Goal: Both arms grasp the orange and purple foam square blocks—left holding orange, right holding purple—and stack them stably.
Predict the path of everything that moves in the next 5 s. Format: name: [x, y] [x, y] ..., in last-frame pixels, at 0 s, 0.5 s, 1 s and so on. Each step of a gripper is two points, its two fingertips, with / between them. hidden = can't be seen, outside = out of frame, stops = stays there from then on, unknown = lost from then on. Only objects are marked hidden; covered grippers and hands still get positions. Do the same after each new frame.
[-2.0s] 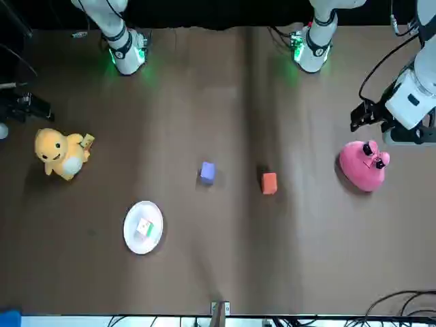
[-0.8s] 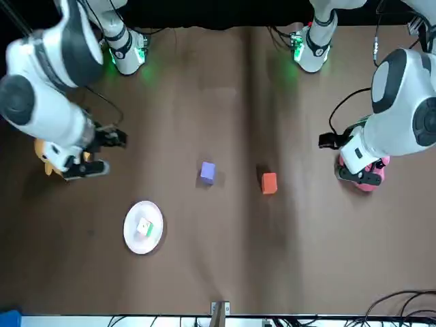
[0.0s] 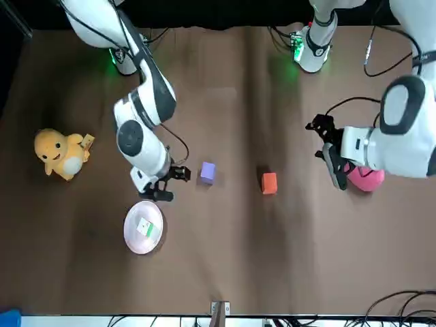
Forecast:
left gripper: [188, 179]/[163, 176] [206, 179]/[184, 174] [213, 177]/[193, 168] [215, 177]/[197, 164] [208, 181]/[196, 162] [199, 186]/[196, 163] [195, 189]/[199, 166] [199, 189]/[204, 167] [201, 188]/[207, 166] stops
right gripper: [307, 127]/[316, 155] [308, 140]/[302, 171] [299, 149]/[292, 178] [288, 159]/[285, 187] [282, 167]/[281, 195] [278, 166]/[278, 193] [276, 165]/[275, 191] [274, 164]/[274, 190] [273, 165]/[273, 190] [271, 167]/[271, 190] [268, 169]/[268, 190]

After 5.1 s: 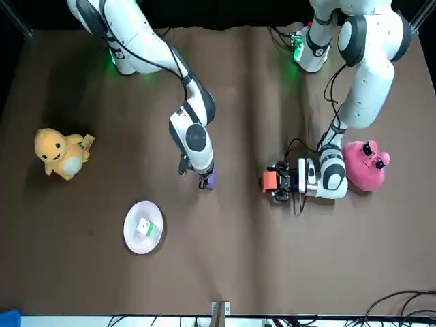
purple foam block: [207, 176] [206, 176] [204, 176] [206, 175] [207, 170] [215, 164] [220, 163] [220, 165] stops
orange foam block: [269, 182] [265, 181] [250, 180] [226, 172] [221, 169] [220, 172] stops
left gripper: [204, 187]/[208, 168] [202, 187]/[207, 170] [200, 188]/[206, 170] [202, 187]/[207, 169] [202, 183]/[208, 164] [210, 177]/[216, 158] [216, 175]/[221, 156] [217, 177]/[222, 159] stops
right gripper: [268, 170]/[268, 190] [264, 171]/[263, 190] [249, 170]/[249, 189] [226, 163]/[225, 182] [221, 160]/[219, 179] [220, 162]/[218, 181] stops

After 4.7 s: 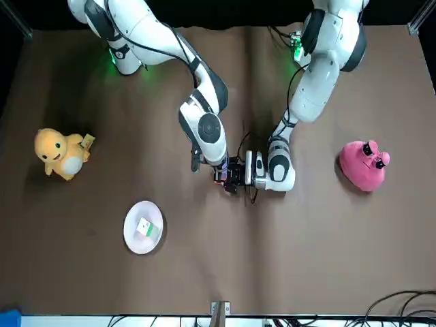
left gripper: [218, 178]/[222, 161] [217, 179]/[221, 161] [217, 181]/[221, 160] [216, 182]/[221, 159] [215, 181]/[221, 157] [215, 181]/[221, 157] [215, 181]/[221, 157] [191, 177]/[188, 156] [139, 169]/[118, 155] [71, 156]/[44, 151] [59, 143]/[29, 141]
right gripper: [219, 165]/[218, 183] [219, 165]/[218, 183] [219, 165]/[218, 183] [219, 165]/[218, 183] [220, 164]/[219, 184] [221, 161]/[220, 187] [222, 162]/[220, 187] [228, 164]/[226, 189] [240, 169]/[238, 193] [259, 171]/[257, 196] [272, 165]/[272, 194]

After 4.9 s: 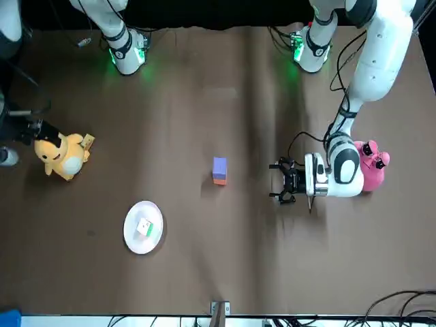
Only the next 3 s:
left gripper: [59, 144]/[29, 142] [59, 136]/[29, 136] stops
right gripper: [270, 166]/[270, 195] [283, 158]/[284, 187] [299, 149]/[304, 175] [320, 139]/[335, 160] [336, 126]/[358, 142] [348, 114]/[376, 123] [357, 104]/[390, 110]

